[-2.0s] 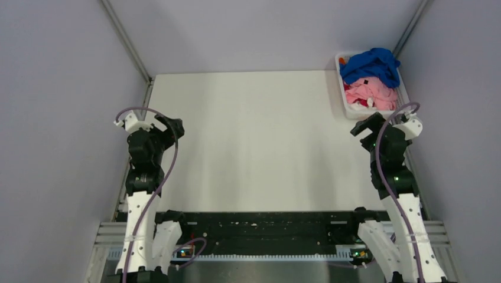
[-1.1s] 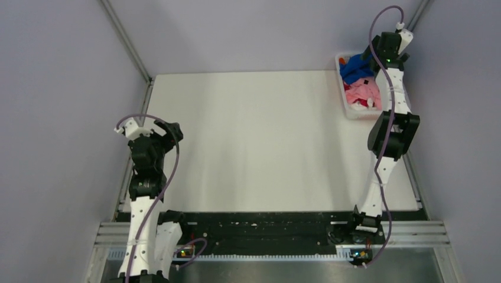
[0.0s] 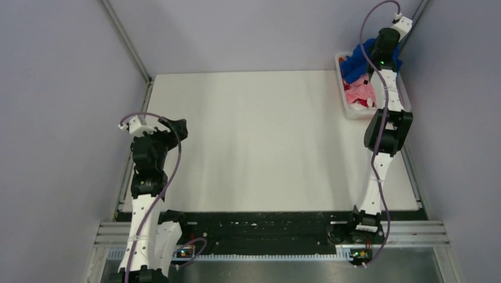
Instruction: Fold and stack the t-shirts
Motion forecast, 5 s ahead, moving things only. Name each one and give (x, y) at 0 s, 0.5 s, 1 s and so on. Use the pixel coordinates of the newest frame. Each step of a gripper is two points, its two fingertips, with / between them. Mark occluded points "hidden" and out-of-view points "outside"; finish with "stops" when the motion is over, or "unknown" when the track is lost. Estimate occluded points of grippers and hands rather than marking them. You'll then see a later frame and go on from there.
blue panda t-shirt: (370, 61) (333, 98) (296, 136) (285, 151) (289, 149) (289, 149) (289, 149) (287, 149) (285, 148) (278, 144) (265, 128)
robot's left gripper: (167, 130)/(184, 119) (168, 133)/(185, 122) (171, 138)/(186, 125) (197, 147)/(212, 135) (226, 157)/(244, 149) (235, 160)/(253, 154) (240, 157)/(258, 153) (244, 156)/(261, 153) (249, 153)/(259, 152) (237, 146)/(237, 146) (194, 103)/(194, 103)
robot's right gripper: (377, 43)/(378, 43) outside (268, 102)/(269, 101) (313, 127)/(336, 131) (278, 165)/(300, 164) (286, 177)/(299, 176) (294, 174)/(294, 174) (297, 157)/(297, 157) (297, 156)/(297, 156) (322, 147)/(322, 147) (349, 117)/(349, 117)

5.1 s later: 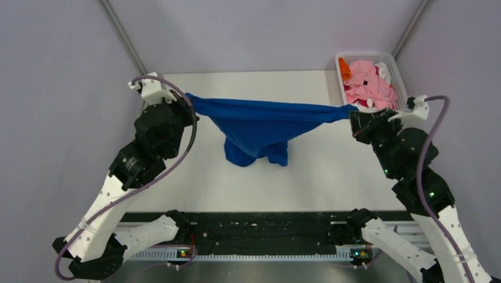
blue panda t-shirt: (263, 125) (256, 112) (253, 91) (257, 61) (265, 113) (270, 135) (272, 141) (272, 141) (272, 141) (267, 143) (255, 144)
robot's left gripper: (189, 97)/(189, 97) (141, 44)/(141, 44) (172, 12)/(172, 12) (163, 18)/(163, 18) (215, 151)/(215, 151) (232, 191)/(233, 191) (218, 205)/(238, 201) (218, 159)/(239, 154) (219, 112)/(238, 106) (208, 128)/(225, 121) (203, 182)/(221, 171)
robot's right gripper: (351, 110)/(351, 110) (358, 45)/(358, 45) (330, 18)/(330, 18) (338, 11)/(338, 11) (326, 135)/(326, 135) (334, 174)/(334, 174) (338, 173)/(357, 186) (328, 151)/(345, 165) (308, 165)/(325, 176) (308, 152)/(325, 164) (290, 119)/(308, 127)

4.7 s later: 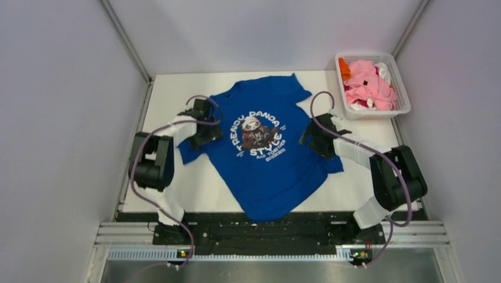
blue panda t-shirt: (261, 145) (251, 144) (250, 144) (250, 140) (249, 136) (250, 131) (250, 131) (250, 131) (252, 134) stops
robot's left gripper: (200, 148)/(218, 139) (213, 185)/(231, 174) (197, 144)/(216, 132) (202, 131)/(220, 122) (199, 127)/(215, 116) (197, 124)/(213, 111) (200, 159)/(217, 146) (201, 169)/(217, 156) (196, 170)/(213, 157) (194, 170)/(211, 157) (197, 169)/(216, 157)
robot's right gripper: (303, 143)/(321, 153) (283, 105)/(300, 112) (290, 107)/(309, 111) (291, 140)/(312, 143) (297, 119)/(316, 124) (298, 113)/(316, 118) (234, 174)/(245, 161) (232, 192)/(238, 184) (241, 186)/(241, 186) (253, 198)/(259, 192) (241, 194)/(249, 185)

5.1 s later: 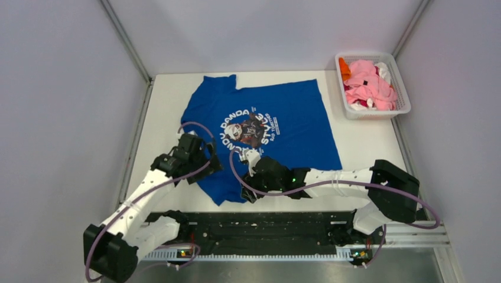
robot's left gripper: (203, 176)/(222, 167) (209, 210)/(221, 205) (210, 201)/(216, 198) (216, 195)/(216, 195) (212, 192)/(212, 192) (214, 209)/(214, 209) (207, 205)/(229, 200) (199, 178)/(219, 167) (194, 142)/(211, 131) (198, 126)/(215, 116) (199, 112)/(216, 103)
robot's right gripper: (242, 195)/(250, 187) (245, 200)/(252, 194) (246, 199)/(251, 196) (246, 199)/(248, 198) (251, 197)/(251, 197) (256, 200)/(256, 199) (256, 195)/(273, 183) (278, 163)/(298, 163) (292, 135)/(312, 138) (291, 127)/(310, 130) (289, 118)/(308, 120)

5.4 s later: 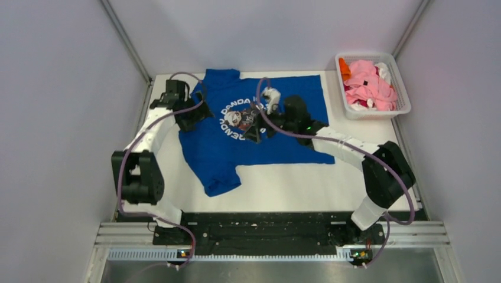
robot's left gripper: (196, 127)/(213, 116) (197, 162)/(214, 149) (195, 162)/(212, 150) (194, 163)/(211, 151) (193, 164)/(210, 151) (190, 155)/(207, 142) (195, 194)/(209, 186) (202, 201)/(212, 196) (204, 197)/(204, 197) (204, 196)/(204, 196) (208, 194)/(208, 194)
robot's right gripper: (244, 135)/(256, 126) (204, 185)/(211, 173) (205, 196)/(210, 184) (214, 217)/(215, 202) (225, 218)/(225, 200) (261, 161)/(276, 153) (319, 145)/(338, 154) (322, 148)/(341, 159) (323, 151)/(342, 162) (325, 164)/(338, 174) (326, 162)/(330, 166)

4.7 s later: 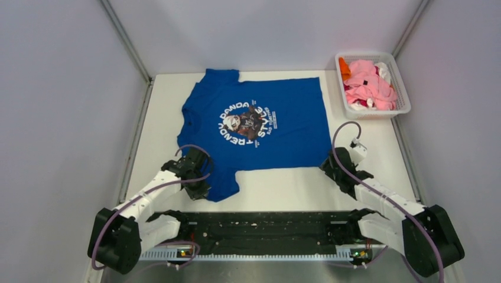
blue panda t-shirt: (248, 128) (248, 128) (249, 126) (250, 119) (250, 112) (250, 109) (250, 109) (251, 114) (251, 125) (252, 156) (254, 161)
robot's left gripper: (206, 196)/(206, 196) (211, 188)/(211, 188) (216, 172)/(216, 172) (213, 139)/(213, 139) (205, 114)/(205, 114) (206, 104)/(207, 103) (206, 96)/(221, 86) (197, 118)/(213, 107) (197, 138)/(212, 125) (189, 184)/(205, 169) (206, 181)/(223, 168)
robot's right gripper: (325, 163)/(333, 170) (328, 165)/(328, 165) (328, 158)/(328, 158) (324, 138)/(324, 138) (325, 117)/(325, 117) (320, 109)/(320, 109) (309, 103)/(329, 106) (290, 113)/(309, 114) (288, 127)/(306, 129) (294, 167)/(314, 170) (300, 162)/(321, 166)

